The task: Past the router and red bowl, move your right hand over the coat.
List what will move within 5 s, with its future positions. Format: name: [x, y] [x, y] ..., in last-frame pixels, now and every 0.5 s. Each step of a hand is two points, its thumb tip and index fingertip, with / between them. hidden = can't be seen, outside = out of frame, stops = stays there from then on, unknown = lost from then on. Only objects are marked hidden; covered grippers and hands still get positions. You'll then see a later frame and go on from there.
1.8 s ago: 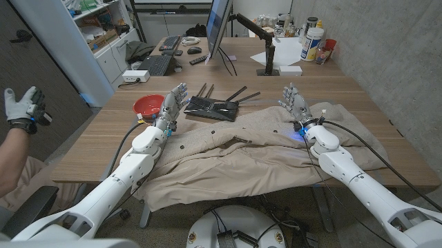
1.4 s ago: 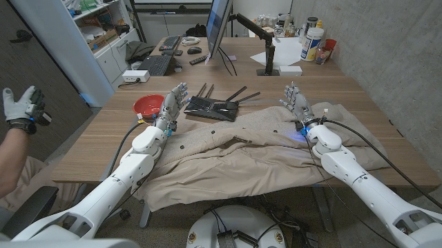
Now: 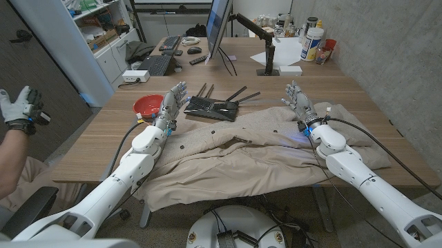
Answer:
gloved human hand: [2, 90]/[27, 87] [0, 92]/[22, 86] [0, 95]/[21, 87] [0, 100]/[18, 89] [0, 105]/[15, 89] [0, 107]/[13, 89] [0, 107]/[7, 88] [0, 108]/[4, 89] [0, 109]/[2, 91] [0, 110]/[1, 93] [0, 112]/[0, 95]

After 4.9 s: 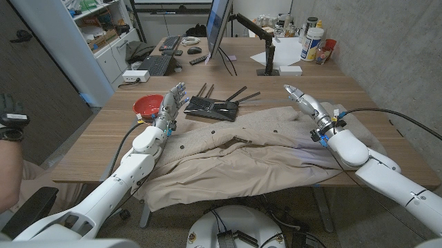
right robot hand: [289, 97]/[285, 85] [282, 92]/[281, 86] [279, 95]/[280, 87] [276, 98]/[279, 88] [272, 102]/[276, 89] [268, 107]/[272, 90] [264, 111]/[270, 92] [262, 115]/[268, 93] [262, 117]/[267, 95] [260, 121]/[265, 97] [258, 124]/[263, 99]
gloved human hand: [0, 112]/[0, 95] [0, 113]/[0, 98] [0, 114]/[0, 101] [0, 115]/[0, 105] outside outside outside outside outside outside outside

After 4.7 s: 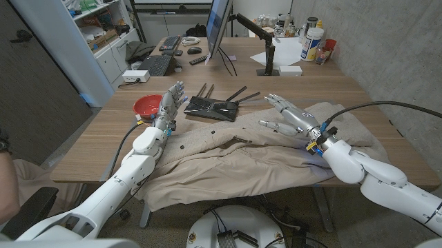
right robot hand: [259, 122]/[264, 98] [257, 125]/[262, 100] [255, 128]/[260, 102] [253, 130]/[257, 104] [252, 132]/[255, 106] [251, 134]/[253, 107] [249, 135]/[252, 109] [248, 137]/[251, 111] [247, 139]/[250, 113] stops

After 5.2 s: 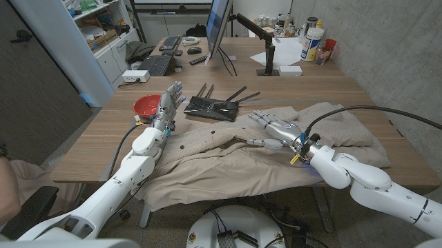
right robot hand: [247, 141]/[248, 115] [246, 141]/[247, 115] [246, 142]/[247, 116] [246, 143]/[246, 117] [245, 145]/[246, 119] [244, 146]/[245, 120] stops

